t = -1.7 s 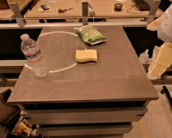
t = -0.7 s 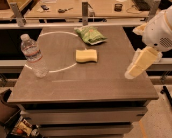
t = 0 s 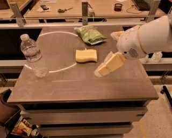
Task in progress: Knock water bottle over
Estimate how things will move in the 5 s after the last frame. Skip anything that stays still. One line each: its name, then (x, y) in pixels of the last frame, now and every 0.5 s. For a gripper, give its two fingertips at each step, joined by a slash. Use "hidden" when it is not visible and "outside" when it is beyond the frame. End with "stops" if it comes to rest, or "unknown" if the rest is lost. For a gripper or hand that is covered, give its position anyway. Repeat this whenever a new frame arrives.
robot gripper with yellow fingers: (96, 74)/(112, 35) (82, 71)/(99, 34) (75, 70)/(94, 34) (71, 70)/(89, 34) (61, 71)/(80, 38) (53, 71)/(74, 41) (48, 68)/(69, 38) (42, 67)/(64, 37) (35, 68)/(59, 38) (29, 70)/(53, 39) (25, 70)/(48, 41)

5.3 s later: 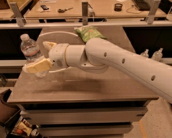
clear plastic water bottle: (34, 57) (33, 57) (32, 57) (32, 57) (34, 55) (38, 52) (43, 51) (46, 56) (49, 62) (49, 68) (48, 75)
robot gripper with yellow fingers: (24, 69)/(44, 43) (25, 63)/(38, 47) (26, 60)/(35, 48) (26, 60)/(35, 48) (28, 58)/(37, 46) (31, 55)/(39, 44) (36, 53)/(44, 43) (39, 59)/(46, 48) (41, 65)/(47, 54) (42, 72)/(47, 61) (40, 79)/(44, 69)

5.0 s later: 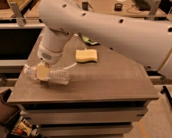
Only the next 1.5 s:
clear plastic water bottle: (48, 75) (45, 76) (44, 76) (44, 77)
robot gripper with yellow fingers: (40, 79)/(44, 69) (37, 81)/(42, 70) (36, 82)/(41, 71) (36, 84)/(41, 70)

